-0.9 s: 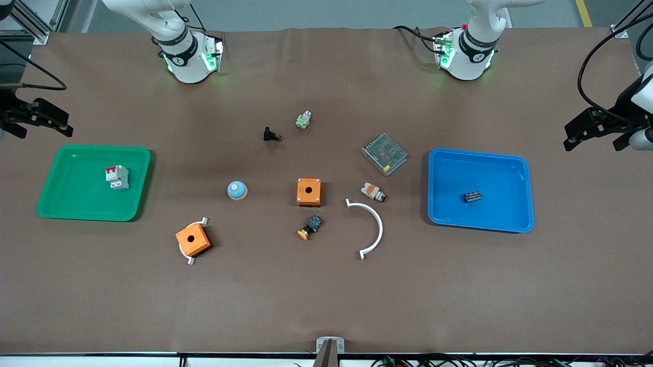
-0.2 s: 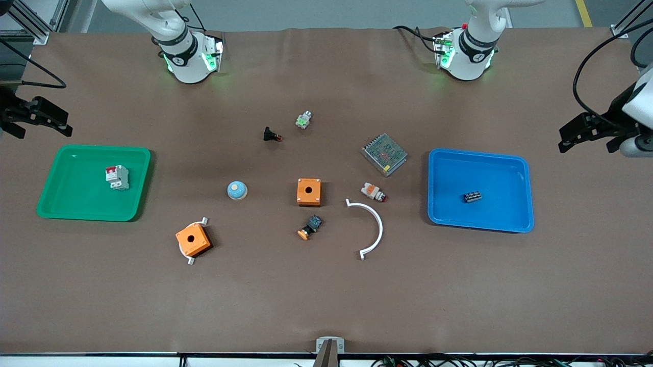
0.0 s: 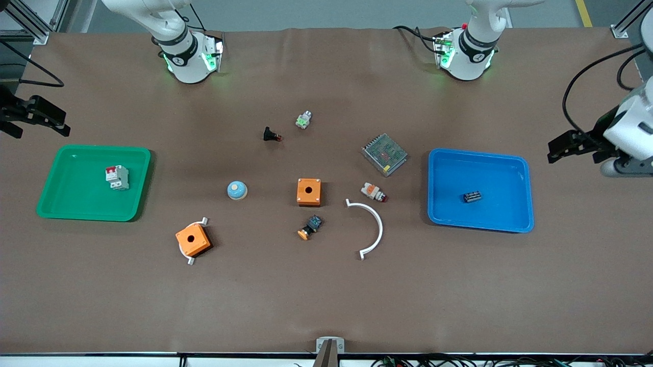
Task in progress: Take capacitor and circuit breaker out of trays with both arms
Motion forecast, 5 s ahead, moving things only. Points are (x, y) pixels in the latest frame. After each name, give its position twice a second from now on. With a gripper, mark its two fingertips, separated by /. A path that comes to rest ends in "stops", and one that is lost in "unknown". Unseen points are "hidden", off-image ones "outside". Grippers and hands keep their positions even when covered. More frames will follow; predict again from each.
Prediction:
white and red circuit breaker: (117, 177) (117, 177) (117, 177) (117, 177) (117, 177) (117, 177) (117, 177) (115, 178) (120, 188) (175, 195) (217, 200)
small black capacitor: (472, 197) (472, 197) (472, 197) (472, 197) (472, 197) (472, 197) (468, 202) (429, 212) (382, 222) (347, 220) (343, 224)
robot's left gripper: (551, 159)/(592, 159) (521, 177)/(556, 178) (495, 193)/(526, 193) (474, 205)/(501, 203) (458, 201)/(484, 200) (461, 195)/(482, 193) (463, 199)/(477, 197) (429, 216)/(444, 212) (374, 225)/(388, 219) (339, 223)/(352, 218) (333, 224)/(349, 218)
robot's right gripper: (23, 135)/(67, 133) (24, 136)/(68, 134) (25, 142)/(68, 140) (24, 161)/(64, 159) (65, 181)/(96, 178) (80, 183)/(110, 179) (94, 179)/(121, 173) (107, 179)/(118, 176) (106, 187)/(118, 183) (173, 194)/(186, 193) (207, 199)/(219, 200)

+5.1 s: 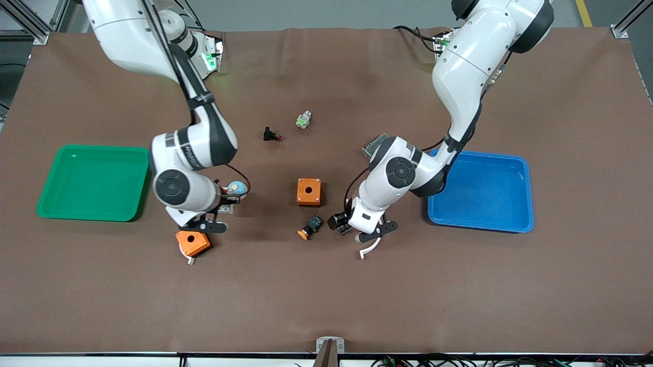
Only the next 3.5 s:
white and red circuit breaker: (227, 202) (239, 203) (251, 204) (264, 205) stops
robot's left gripper: (332, 227)/(352, 220) (362, 242)/(387, 230) (424, 236)/(453, 224) (489, 208)/(524, 205) (523, 189)/(561, 189) (529, 158)/(569, 158) (539, 157)/(580, 157) (543, 155)/(587, 158)
robot's right gripper: (220, 200)/(232, 200) (250, 202)/(261, 204) (254, 204)/(271, 207) (209, 198)/(239, 206) (123, 167)/(157, 171) (43, 145)/(80, 144) (39, 134)/(77, 132) (38, 133)/(79, 130)

